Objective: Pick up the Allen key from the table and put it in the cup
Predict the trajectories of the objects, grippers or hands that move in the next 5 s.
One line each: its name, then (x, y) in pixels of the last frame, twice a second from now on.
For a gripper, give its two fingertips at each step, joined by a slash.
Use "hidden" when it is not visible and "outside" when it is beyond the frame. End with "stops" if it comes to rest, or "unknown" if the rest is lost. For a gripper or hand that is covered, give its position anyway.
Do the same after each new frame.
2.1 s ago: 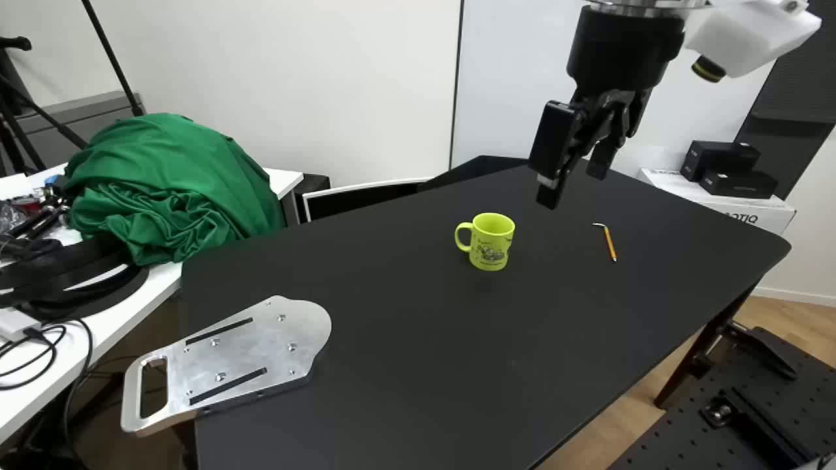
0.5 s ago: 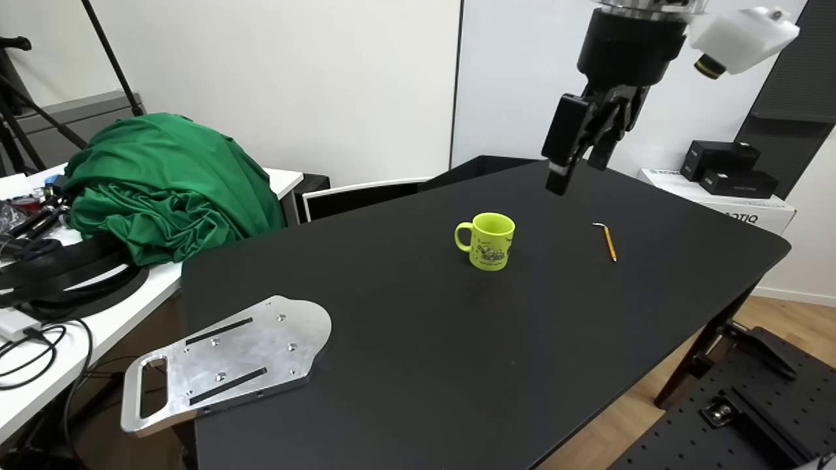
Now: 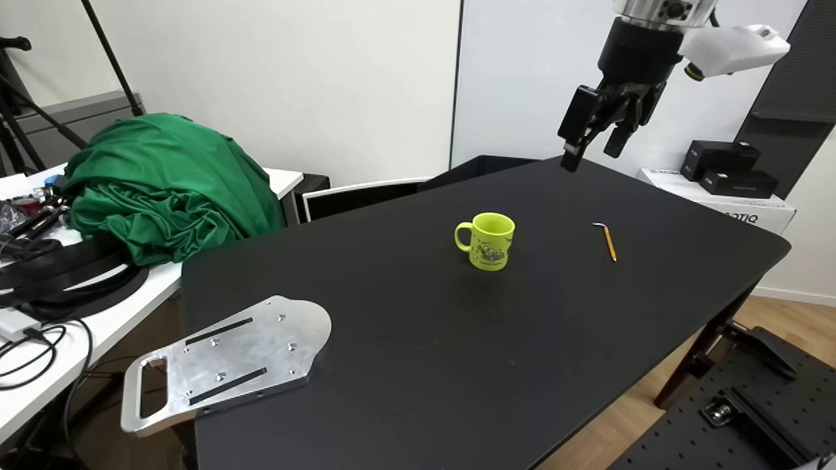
gripper: (609, 156)/(569, 169) (617, 148)/(572, 152) (614, 154)/(568, 149) (627, 167)/(583, 160) (621, 186)/(579, 179) (621, 185)/(579, 177) (623, 197)/(581, 190) (634, 230)/(592, 225) (644, 240)/(603, 235) (630, 242)/(602, 236) (624, 241)/(590, 232)

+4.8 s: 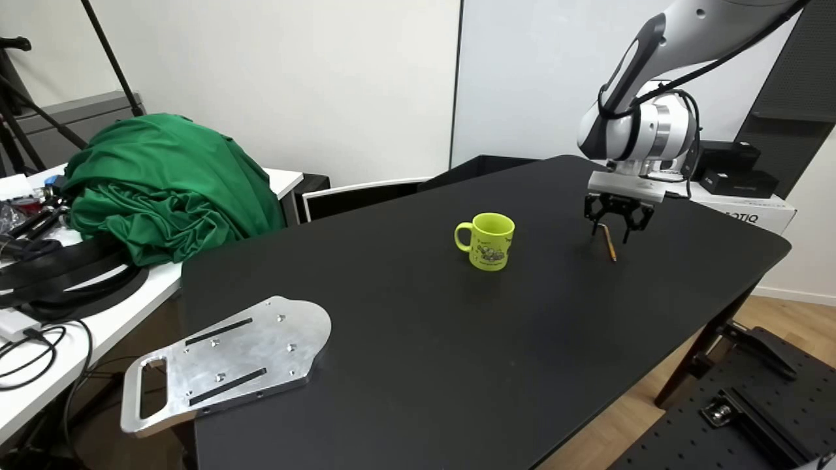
orange Allen key: (609, 240) (609, 240) (605, 239) (595, 238) (586, 234) (571, 218) (556, 203) (540, 193) (523, 187) (509, 198) (498, 203)
gripper: (624, 241)/(597, 234) (622, 245)/(584, 235) (610, 243)/(588, 236) (602, 240)/(595, 238) (592, 240)/(585, 238) (573, 228)/(566, 226) (560, 208)/(553, 207) (547, 201)/(539, 199) (528, 196)/(520, 194) (516, 207)/(507, 205) (499, 215)/(491, 213)

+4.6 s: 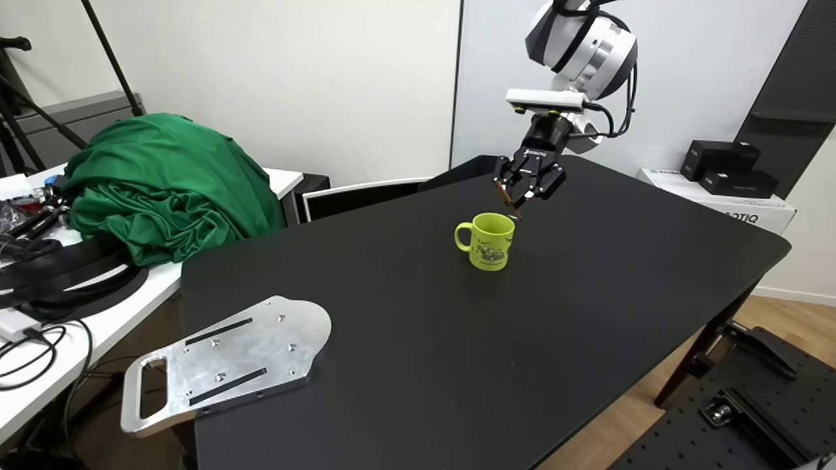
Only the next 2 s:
orange Allen key: (507, 201) (496, 203) (485, 206) (478, 211) (482, 225)
gripper: (513, 209)/(505, 207) (495, 218)/(487, 215) (482, 221)/(475, 218) (483, 217)/(476, 214) (493, 222)/(477, 215)

